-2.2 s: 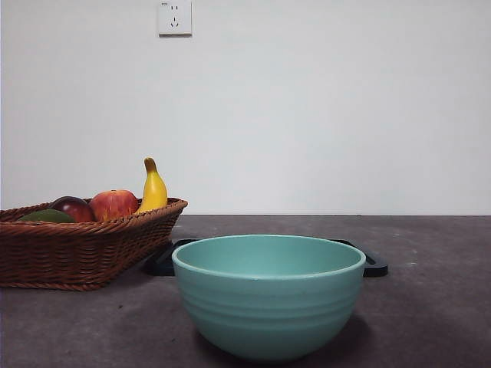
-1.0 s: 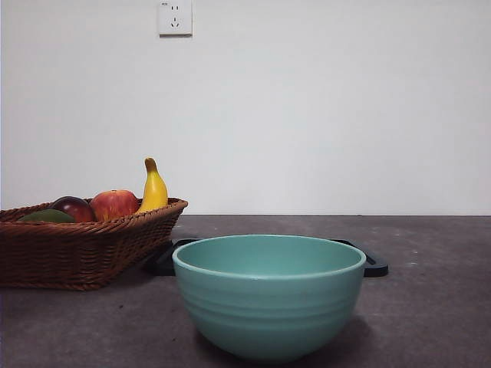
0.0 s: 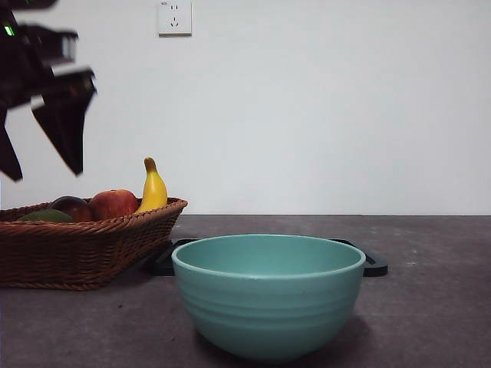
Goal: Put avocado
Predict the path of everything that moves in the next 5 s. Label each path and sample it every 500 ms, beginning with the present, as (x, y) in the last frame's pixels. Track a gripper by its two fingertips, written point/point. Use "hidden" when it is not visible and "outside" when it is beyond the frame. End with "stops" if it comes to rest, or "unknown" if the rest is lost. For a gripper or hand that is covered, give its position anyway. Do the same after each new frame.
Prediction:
green avocado: (46, 232) (46, 232) (67, 183) (125, 127) (237, 176) (268, 266) (276, 282) (278, 287) stops
left gripper: (18, 180)/(79, 174) (25, 228)/(79, 226) (48, 187)/(102, 186) (111, 127)/(167, 124) (229, 180)/(287, 171) (261, 273)/(319, 270) (268, 261)/(324, 255) (239, 129)/(290, 105) (100, 40)/(140, 4) (46, 46)/(85, 2) (22, 46)/(60, 0)
right gripper: outside outside outside outside outside outside outside outside (440, 2)/(475, 59) (360, 120)/(401, 154) (309, 226)/(343, 234)

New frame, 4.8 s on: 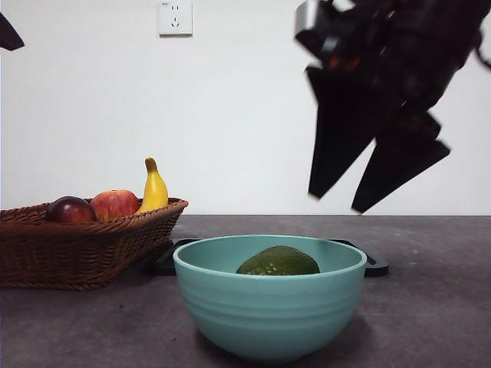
green avocado: (278, 287) (277, 286) (256, 243) (260, 211) (262, 221) (262, 228) stops
teal bowl: (269, 296) (269, 295) (247, 251) (257, 215) (262, 226) (262, 232) stops
left gripper: (22, 46)/(60, 0) (22, 46)/(60, 0) (22, 46)/(60, 0) (22, 46)/(60, 0) (22, 46)/(60, 0) (22, 46)/(60, 0) (22, 46)/(60, 0) (25, 40)/(62, 0) (35, 15)/(71, 0) (35, 15)/(71, 0) outside
right gripper: (313, 196)/(357, 212) (304, 260)/(326, 259) (289, 218)/(307, 215) (291, 194)/(304, 193) (288, 207)/(309, 211) (303, 78)/(330, 90) (371, 0)/(398, 11) (449, 0)/(476, 18) (449, 0)/(475, 4) stops

